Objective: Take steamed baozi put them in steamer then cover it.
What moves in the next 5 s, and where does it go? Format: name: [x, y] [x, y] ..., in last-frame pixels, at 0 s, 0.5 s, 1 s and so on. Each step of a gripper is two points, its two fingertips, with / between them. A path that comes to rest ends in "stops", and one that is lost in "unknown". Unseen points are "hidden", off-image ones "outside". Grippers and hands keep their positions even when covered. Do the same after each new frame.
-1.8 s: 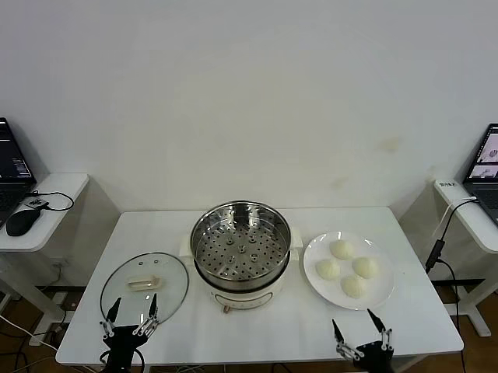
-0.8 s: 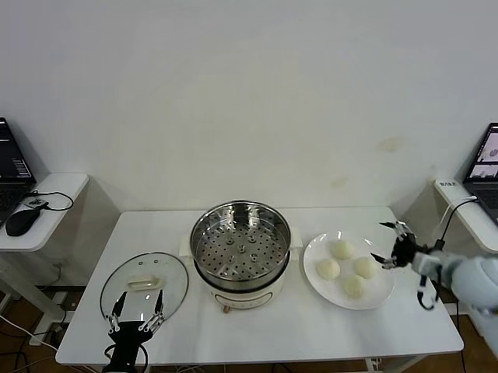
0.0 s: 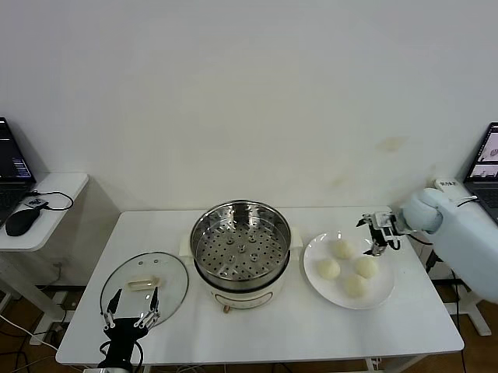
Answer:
white baozi: [342, 249] [342, 249] [342, 249] [341, 249] [343, 236] [318, 211] [283, 201] [259, 214] [248, 221] [244, 222] [243, 222]
robot's left gripper: [120, 290]/[156, 288] [119, 288]/[155, 287] [119, 285]/[155, 284] [118, 284]/[154, 283] [119, 284]/[154, 283] [120, 283]/[156, 282] [118, 283]/[154, 281] [112, 284]/[149, 282] stops
robot's right gripper: [356, 231]/[362, 256] [349, 237]/[355, 261] [341, 237]/[347, 261] [340, 243]/[344, 260] [343, 227]/[348, 244] [310, 189]/[317, 209] [259, 197]/[272, 216] [244, 213]/[260, 226] [240, 219]/[257, 230] [234, 218]/[253, 230] [245, 204]/[266, 224]

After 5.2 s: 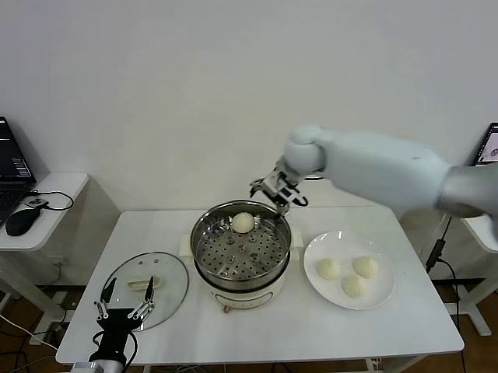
white baozi: [328, 269] [328, 269] [328, 269] [328, 269] [328, 269] [329, 267] [329, 263] [296, 246] [262, 228] [237, 222] [225, 232]
robot's right gripper: [265, 196]/[284, 220] [332, 210]/[345, 238] [348, 239]/[358, 267] [337, 253]/[346, 279] [328, 257]/[336, 282] [326, 260]/[333, 281] [330, 254]/[335, 272] [322, 209]/[327, 229] [263, 198]/[267, 219] [226, 221]/[228, 241] [217, 228]/[219, 251]

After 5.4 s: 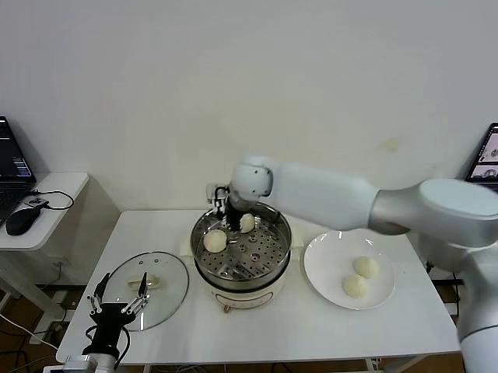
white baozi: [354, 286] [354, 286] [354, 286] [354, 286] [354, 285] [353, 285] [354, 273] [338, 235] [292, 218] [249, 235] [236, 253]
robot's left gripper: [107, 273]/[144, 273] [104, 275]/[141, 276] [101, 277]/[138, 277] [96, 277]/[133, 277] [93, 278]/[131, 278] [92, 279]/[130, 278] [92, 279]/[129, 278] [93, 275]/[131, 275] [89, 273]/[127, 272] [82, 273]/[121, 271] [80, 273]/[120, 272]
robot's right gripper: [230, 214]/[233, 242] [298, 208]/[308, 236] [347, 239]/[357, 269] [359, 264]/[370, 293] [356, 273]/[366, 300] [349, 276]/[356, 298] [351, 273]/[356, 289] [337, 222]/[343, 238] [279, 203]/[287, 219] [236, 237]/[249, 250] [229, 254]/[246, 266]

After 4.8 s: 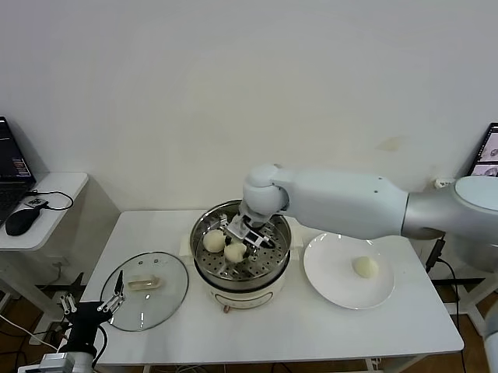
white baozi: [236, 252] [237, 255] [237, 259] stops
white baozi: [365, 267] [365, 267] [365, 267] [365, 267] [365, 267] [365, 267] [365, 267] [364, 266] [364, 251] [336, 220] [295, 215]
robot's right gripper: [229, 249]/[244, 261] [229, 260]/[248, 271] [237, 232]/[263, 252] [306, 207]/[321, 235] [365, 233]/[373, 261] [373, 248]/[379, 275] [367, 254]/[371, 279] [365, 259]/[368, 279] [367, 252]/[370, 270] [342, 208]/[345, 228] [281, 204]/[283, 225]

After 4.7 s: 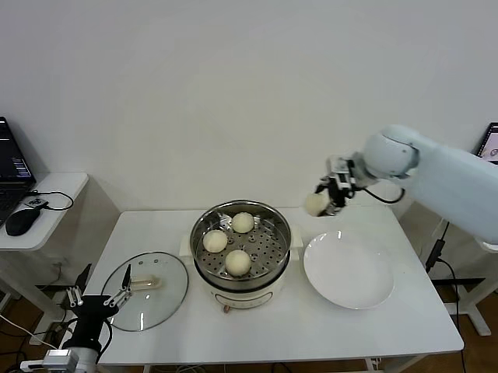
white baozi: [316, 204] [280, 222] [261, 235] [264, 239] stops
robot's left gripper: [88, 265]/[127, 266] [85, 266]/[125, 266] [86, 266]/[126, 266] [88, 267]/[127, 267] [92, 267]/[130, 267] [89, 270]/[127, 270] [78, 267]/[116, 273] [106, 273]/[124, 291] [126, 269]/[135, 288] [131, 258]/[140, 277] [133, 255]/[142, 270]
robot's right gripper: [317, 197]/[320, 218] [267, 213]/[269, 234] [264, 229]/[265, 249] [267, 227]/[268, 250] [266, 212]/[261, 240] [286, 197]/[267, 221] [360, 205]/[328, 215] [435, 241]/[397, 240] [466, 267]/[424, 261] [463, 279]/[421, 272] [452, 287]/[412, 281]

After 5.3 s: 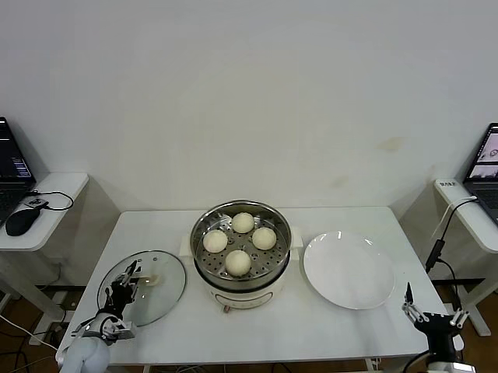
glass lid with cream handle: [142, 288] [135, 284] [118, 270] [119, 247] [158, 241] [198, 236] [229, 235] [241, 238] stops
robot's left gripper: [135, 258]/[140, 267] [132, 260]/[134, 262] [108, 246]/[109, 247] [108, 216]/[109, 218] [145, 207]/[146, 209] [190, 205]/[191, 207] [228, 201]/[228, 203] [240, 206]/[240, 208] [241, 210]/[241, 212] [239, 207]/[240, 215] [225, 208]/[231, 230]
robot's right gripper: [453, 289]/[413, 283] [453, 289]/[412, 283] [444, 283]/[404, 279] [437, 284]/[398, 280] [423, 291]/[385, 288] [417, 295]/[379, 294] [409, 298]/[372, 298] [402, 300]/[366, 300] [398, 300]/[362, 301] [394, 300]/[358, 302] [390, 301]/[354, 303]

